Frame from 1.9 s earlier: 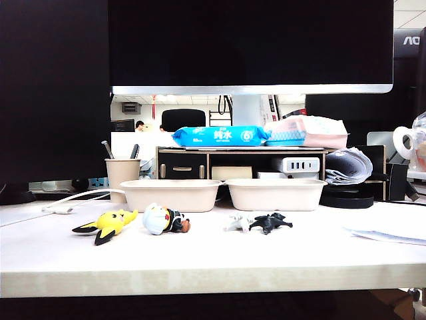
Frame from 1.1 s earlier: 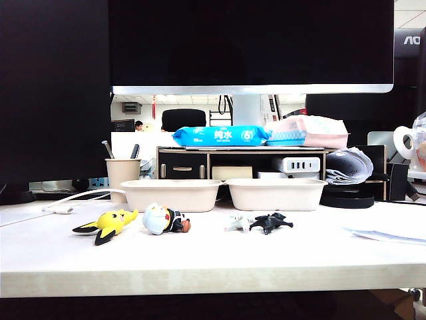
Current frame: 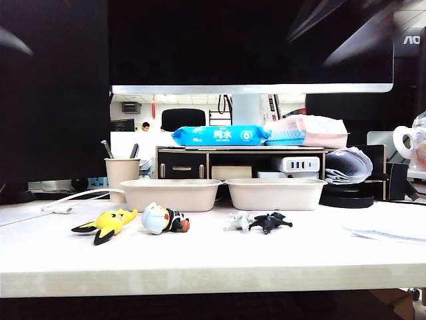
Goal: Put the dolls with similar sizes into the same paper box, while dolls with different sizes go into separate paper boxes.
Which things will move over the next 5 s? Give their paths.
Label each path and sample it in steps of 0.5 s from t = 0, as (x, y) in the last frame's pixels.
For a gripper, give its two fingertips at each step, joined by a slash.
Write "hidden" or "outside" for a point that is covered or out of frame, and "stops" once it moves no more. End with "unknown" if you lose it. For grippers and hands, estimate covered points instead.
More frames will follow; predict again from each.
yellow Pichu doll: (109, 225) (109, 225) (109, 225) (109, 224) (113, 223) (114, 222) (114, 221) (115, 217) (148, 129) (163, 148) (171, 179)
robot's left gripper: (27, 50)/(64, 6) (93, 135)/(128, 87) (89, 154)/(130, 112) (71, 192)/(117, 164) (112, 211)/(154, 190) (91, 205)/(133, 204) (102, 212)/(142, 211) (126, 209)/(132, 209) (155, 119)/(160, 117) (173, 128)/(179, 127) (175, 164)/(183, 163)
robot's right gripper: (295, 30)/(331, 57) (252, 96)/(293, 132) (222, 90)/(262, 138) (209, 73)/(246, 125) (209, 71)/(245, 125) (206, 66)/(242, 122) (205, 61)/(239, 119) (204, 57)/(237, 117) (204, 57)/(237, 117) (203, 56)/(235, 113) (202, 53)/(233, 107)

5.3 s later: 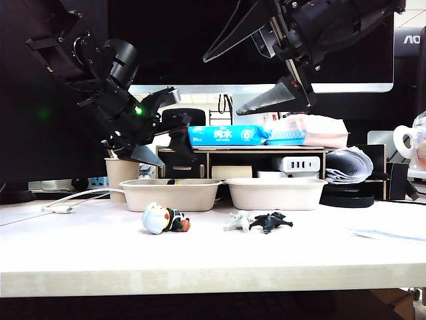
chick doll with basketball: (164, 220) (164, 220) (164, 220) (166, 221) (168, 221) (180, 218) (202, 219) (207, 221) (207, 221) (209, 222) (216, 222)
robot's left gripper: (164, 163)/(197, 158) (147, 115)/(183, 99) (180, 138)/(222, 110) (164, 201)/(211, 187) (146, 213)/(192, 210) (153, 222)/(186, 220) (172, 216)/(174, 215) (168, 212)/(216, 197) (196, 191)/(246, 172) (186, 218)/(236, 208) (209, 214)/(219, 212)
robot's right gripper: (203, 55)/(234, 111) (204, 57)/(235, 113) (202, 52)/(233, 111) (203, 52)/(234, 112) (232, 43)/(259, 99) (234, 41)/(261, 96) stops

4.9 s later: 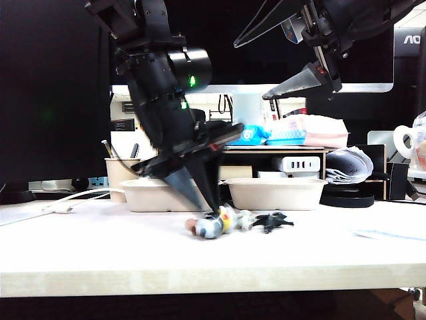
chick doll with basketball: (213, 223) (225, 221) (225, 221) (231, 222) (228, 221) (203, 179) (181, 142) (165, 144) (162, 170) (157, 180) (144, 187)
small black cat figurine: (272, 222) (276, 221) (276, 221) (279, 221) (284, 221) stops
small white striped cat figurine: (242, 221) (246, 219) (246, 219) (250, 219) stops
robot's left gripper: (204, 217)/(220, 214) (189, 226)/(238, 218) (202, 219)/(254, 203) (216, 233)/(270, 215) (222, 232)/(243, 227) (203, 181)/(222, 175) (179, 145)/(194, 139) (162, 147)/(176, 143) (158, 168)/(172, 165) (148, 170)/(184, 161) (180, 137)/(218, 112)

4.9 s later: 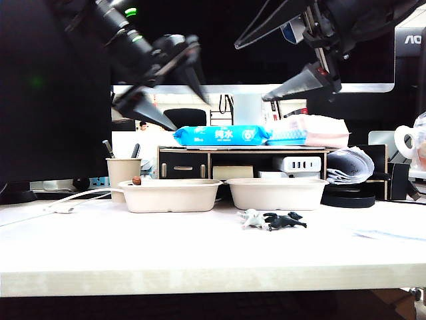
small black cat figurine: (284, 221) (284, 221) (284, 221) (284, 221) (286, 221) (286, 201) (285, 121) (272, 66) (281, 123) (278, 133) (280, 137)
robot's left gripper: (173, 129)/(208, 106) (163, 72)/(204, 38) (142, 134)/(187, 103) (147, 130)/(191, 101) (147, 130)/(190, 101) (150, 128)/(191, 100) (154, 126)/(195, 97) (157, 123)/(198, 95) (157, 127)/(198, 101) stops
robot's right gripper: (236, 42)/(261, 97) (247, 58)/(276, 103) (282, 181)/(309, 186) (265, 203)/(288, 200) (289, 233)/(297, 218) (294, 230)/(297, 224) (288, 157)/(292, 154) (272, 73)/(277, 71) (278, 137)/(283, 135) (276, 147)/(282, 146) (266, 150)/(290, 143)

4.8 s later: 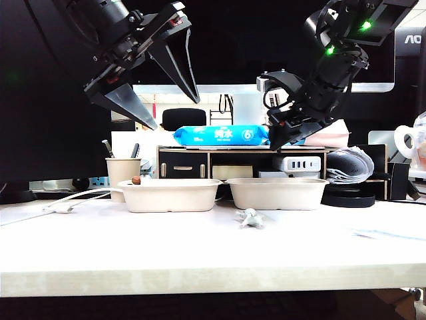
small white striped cat figurine: (250, 219) (250, 219) (250, 219) (250, 219) (250, 219) (253, 218) (255, 218) (256, 219) (258, 219) (256, 202) (272, 133)
robot's right gripper: (269, 150)/(288, 144) (266, 151)/(292, 144) (273, 57)/(304, 63) (229, 72)/(265, 90) (220, 153)/(258, 167) (209, 180)/(249, 196) (209, 200)/(254, 212) (229, 207)/(272, 210) (232, 226)/(266, 226) (243, 223)/(252, 224) (256, 123)/(264, 124)

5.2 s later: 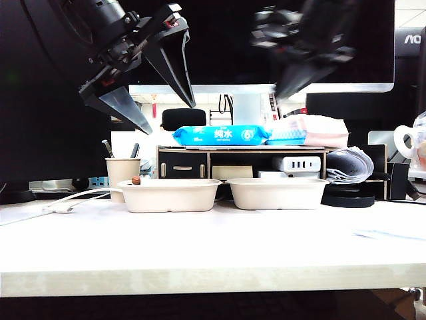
small white striped cat figurine: (280, 101) (293, 117) (281, 151) (274, 164) hidden hidden hidden hidden hidden hidden hidden
robot's left gripper: (152, 133)/(193, 107) (155, 129)/(196, 104) (153, 130)/(194, 106) (153, 130)/(194, 106) (153, 130)/(194, 106) (164, 124)/(193, 103) outside outside outside outside outside
robot's right gripper: (272, 99)/(280, 100) (298, 99)/(305, 101) (276, 147)/(282, 148) (267, 144)/(291, 150) (270, 106)/(295, 114) outside outside outside outside outside outside

